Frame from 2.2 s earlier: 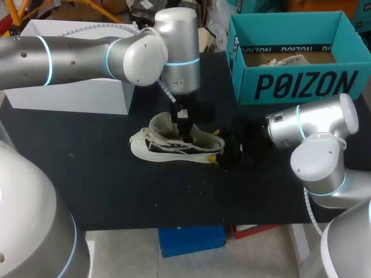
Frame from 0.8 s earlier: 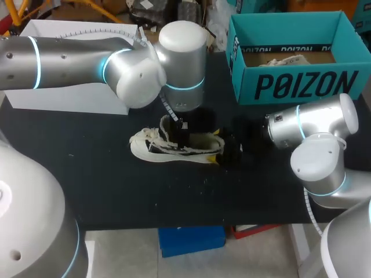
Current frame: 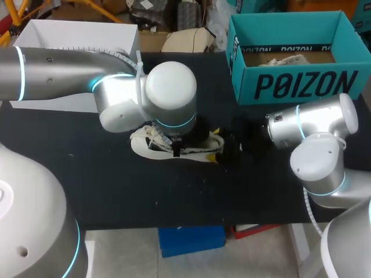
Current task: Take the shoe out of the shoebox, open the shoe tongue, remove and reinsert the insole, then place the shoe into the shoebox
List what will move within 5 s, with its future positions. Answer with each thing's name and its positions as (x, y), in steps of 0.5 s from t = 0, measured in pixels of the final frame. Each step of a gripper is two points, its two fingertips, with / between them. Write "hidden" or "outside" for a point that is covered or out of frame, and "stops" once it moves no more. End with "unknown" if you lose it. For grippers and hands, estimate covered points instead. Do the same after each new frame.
blue and white insole: hidden hidden hidden (187, 135) (190, 136) (194, 137) (195, 136) (198, 133) (212, 118) (228, 102) (236, 93)
robot's left gripper: (181, 137)/(181, 147) (181, 133)/(180, 144) (186, 143)/(186, 144) (188, 131)/(188, 132) (194, 136)/(194, 139) (205, 133)/(203, 141) (212, 132)/(210, 141) (216, 136)/(215, 138) (226, 116)/(225, 118) (252, 90)/(251, 92) (253, 86)/(252, 88)

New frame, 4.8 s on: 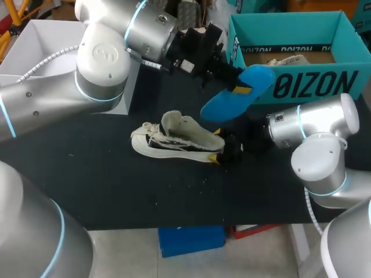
blue and white insole: (237, 95) (235, 89) (235, 82) (239, 72) (250, 66) stops
robot's left gripper: (253, 86)/(252, 88) (254, 80)/(253, 82) (245, 60)/(245, 62) (248, 46)/(248, 47) (257, 39)/(257, 40) stops
robot's right gripper: (208, 158)/(211, 140) (208, 158)/(211, 140) (208, 158)/(211, 140) (208, 158)/(211, 140) (208, 158)/(211, 140) (208, 160)/(210, 137) (216, 156)/(214, 133) (211, 151)/(210, 129) (207, 153)/(207, 132) (204, 156)/(204, 134) (202, 158)/(203, 136)

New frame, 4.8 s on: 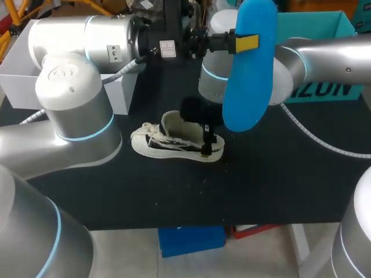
robot's right gripper: (202, 157)/(203, 136) (201, 157)/(202, 136) (196, 155)/(197, 133) (194, 152)/(200, 130) (191, 153)/(198, 129) (198, 153)/(203, 130) (203, 158)/(208, 135) (205, 161)/(210, 139) (211, 155)/(214, 131) (213, 141)/(212, 120) (203, 138)/(199, 118)

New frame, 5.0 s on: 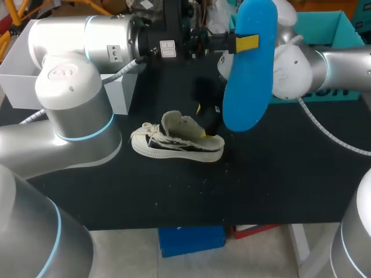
canvas sneaker: (177, 140) (177, 140) (177, 140) (177, 140) (178, 142) (179, 141) (184, 133) (188, 126) (194, 123) (201, 129) (200, 130)
robot's right gripper: (203, 138)/(199, 118) (195, 138)/(191, 118) (192, 145)/(189, 125) (188, 143)/(187, 136) (187, 139)/(187, 139) (187, 139)/(187, 139) (193, 121)/(193, 121) (204, 112)/(204, 111) (205, 124)/(205, 124) (209, 134)/(211, 134) (194, 127)/(216, 126)

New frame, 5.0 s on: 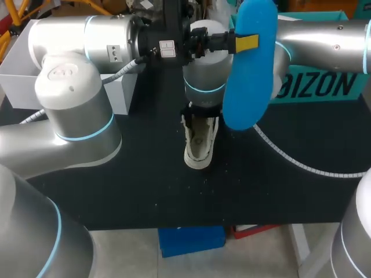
blue and white insole: (250, 65) (252, 64) (251, 64) (251, 64) (251, 64) (251, 64) (251, 64) (251, 64) (251, 67) (250, 78) (248, 84)
robot's left gripper: (258, 39)/(257, 40) (259, 38)/(259, 39) (259, 38)/(259, 39) (259, 38)/(258, 40) (259, 39)/(258, 40) (258, 39)/(258, 40) (258, 39)/(258, 40) (258, 39)/(258, 40) (258, 39)/(258, 40) (260, 59)/(260, 62) (254, 76)/(255, 79)
robot's right gripper: (194, 127)/(216, 126) (182, 118)/(210, 118) (206, 117)/(230, 116) (202, 102)/(226, 104) (208, 104)/(228, 106) (209, 101)/(227, 107) (211, 96)/(224, 107) (211, 86)/(220, 104) (216, 81)/(221, 101) (216, 83)/(221, 103) (217, 84)/(222, 104)

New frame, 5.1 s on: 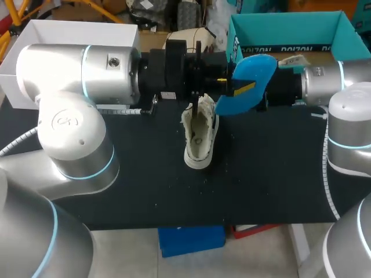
blue and white insole: (247, 85) (243, 108) (224, 146) (208, 164) (201, 175) (204, 183) (198, 162) (195, 140) (196, 114) (198, 102) (198, 102)
robot's left gripper: (254, 76)/(254, 79) (257, 108)/(257, 112) (233, 156)/(232, 159) (202, 179)/(202, 182) (204, 191)/(204, 194) (204, 206)/(203, 208) (194, 190)/(194, 191) (197, 162)/(197, 163) (198, 130)/(198, 131) (199, 119)/(199, 121) (199, 119)/(199, 121)
robot's right gripper: (217, 84)/(222, 104) (217, 83)/(222, 103) (217, 83)/(222, 103) (217, 83)/(222, 103) (217, 83)/(221, 103) (217, 84)/(222, 104) (217, 84)/(222, 104) (217, 84)/(222, 104) (217, 84)/(222, 104) (217, 84)/(222, 104) (210, 89)/(213, 109)

